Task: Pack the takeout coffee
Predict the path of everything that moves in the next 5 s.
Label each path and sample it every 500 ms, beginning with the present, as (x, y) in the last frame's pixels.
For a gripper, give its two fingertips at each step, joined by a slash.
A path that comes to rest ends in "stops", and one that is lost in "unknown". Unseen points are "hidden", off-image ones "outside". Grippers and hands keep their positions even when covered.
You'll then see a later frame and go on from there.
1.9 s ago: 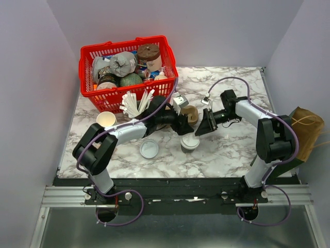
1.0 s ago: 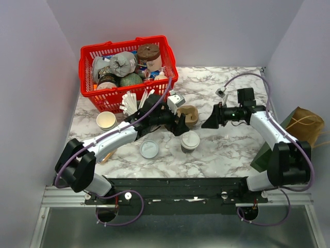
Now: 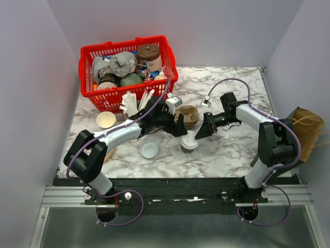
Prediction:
robot's left gripper: (178, 126)/(187, 132) (178, 129)/(187, 134) (180, 131)/(187, 135) (183, 132)/(188, 137) (184, 133)/(189, 138) (185, 125)/(191, 131) (176, 133)/(183, 138) (177, 133)/(184, 137) (179, 134)/(184, 136) (181, 134)/(185, 137) (183, 134)/(187, 136)

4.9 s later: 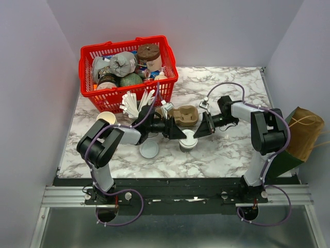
robot's left gripper: (182, 134)/(186, 137) (183, 133)/(188, 136) (184, 124)/(191, 128) (181, 112)/(190, 118) (174, 137)/(174, 137) (177, 142)/(177, 142) (181, 139)/(181, 139) (180, 131)/(181, 132) (174, 122)/(180, 129) (181, 128)/(186, 133) (186, 131)/(189, 133)
robot's right gripper: (193, 137)/(194, 138) (194, 137)/(195, 138) (193, 138)/(195, 138) (196, 132)/(198, 129) (196, 124)/(197, 123) (198, 133)/(199, 133) (195, 139)/(197, 138) (199, 141)/(200, 141) (200, 126)/(205, 127) (196, 133)/(198, 134) (195, 135)/(196, 138)

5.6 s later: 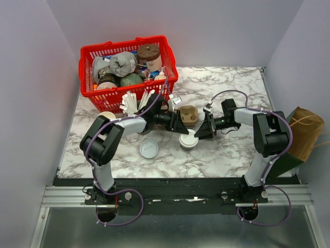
robot's left gripper: (185, 132)/(189, 133) (185, 130)/(189, 132) (186, 122)/(191, 126) (185, 104)/(189, 114) (167, 117)/(171, 128) (164, 117)/(168, 128) (163, 116)/(168, 126) stops
robot's right gripper: (194, 136)/(195, 139) (194, 136)/(195, 139) (196, 132)/(200, 130) (199, 123)/(201, 108) (192, 134)/(191, 118) (191, 143)/(185, 127) (191, 144)/(185, 128) (190, 145)/(183, 129) (190, 145)/(184, 130) (190, 143)/(184, 130) (193, 141)/(189, 128)

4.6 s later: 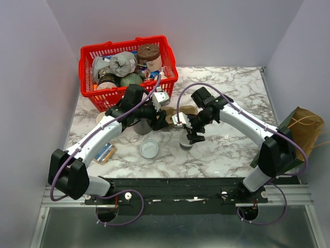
lidded black coffee cup: (187, 139) (194, 135) (213, 111) (221, 100) (224, 100) stops
robot's left gripper: (164, 114)/(169, 125) (164, 114)/(169, 124) (164, 114)/(169, 124) (164, 115)/(169, 125) (163, 116)/(168, 126) (167, 104)/(171, 115) (179, 101)/(180, 112) (179, 105)/(178, 115) (178, 111)/(177, 117) stops
robot's right gripper: (190, 143)/(184, 130) (195, 140)/(192, 126) (211, 111)/(216, 100) (219, 98)/(226, 89) (221, 98)/(230, 89) (221, 94)/(232, 85) (224, 92)/(237, 83) (224, 108)/(236, 99) stops

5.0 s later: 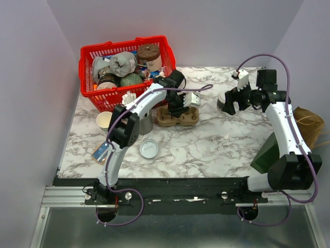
brown pulp cup carrier: (177, 116) (177, 115) (180, 114) (182, 114) (181, 126) (181, 126) (181, 125) (181, 126) (181, 126) (183, 118) (197, 103)
green and brown paper bag: (289, 143) (289, 143) (289, 143) (289, 143) (289, 143) (288, 142) (288, 142) (287, 140) (274, 134) (258, 132) (242, 135)
robot's left gripper: (179, 111)/(179, 117) (179, 112)/(179, 117) (181, 107)/(182, 111) (183, 108)/(184, 113) (182, 126)/(183, 130) (183, 126)/(183, 131) (182, 124)/(183, 129) (182, 125)/(182, 130) (183, 123)/(183, 128) (183, 118)/(183, 123) (194, 98)/(194, 104)
robot's right gripper: (223, 109)/(235, 101) (223, 108)/(235, 100) (223, 106)/(235, 98) (236, 97)/(254, 87) (289, 105)/(316, 105) (315, 136)/outside (304, 152)/(319, 156) (308, 146)/(308, 146) (296, 139)/(296, 139) (281, 128)/(281, 128) (261, 130)/(261, 130)

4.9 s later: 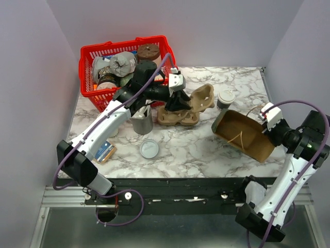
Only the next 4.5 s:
brown pulp cup carrier: (193, 102) (213, 106) (227, 107) (227, 103) (237, 97) (249, 105) (245, 111) (242, 116) (239, 122) (235, 126)
green and brown paper bag: (244, 135) (237, 138) (232, 138) (230, 133) (229, 134) (230, 130) (232, 129) (235, 127) (236, 127) (234, 130)
robot's left gripper: (191, 101)/(191, 107) (217, 96)/(217, 104) (222, 106)/(222, 114) (221, 100)/(221, 108) (231, 94)/(232, 102) (243, 101)/(243, 110) (243, 101)/(243, 109) (243, 106)/(243, 113) (233, 119)/(232, 126) (230, 122)/(227, 129)
robot's right gripper: (264, 129)/(264, 129) (254, 131)/(254, 131) (252, 128)/(252, 128) (253, 127)/(253, 127) (252, 127)/(252, 127) (253, 126)/(253, 126) (251, 126)/(251, 126) (251, 126)/(251, 126) (252, 123)/(252, 123) (251, 125)/(251, 125)

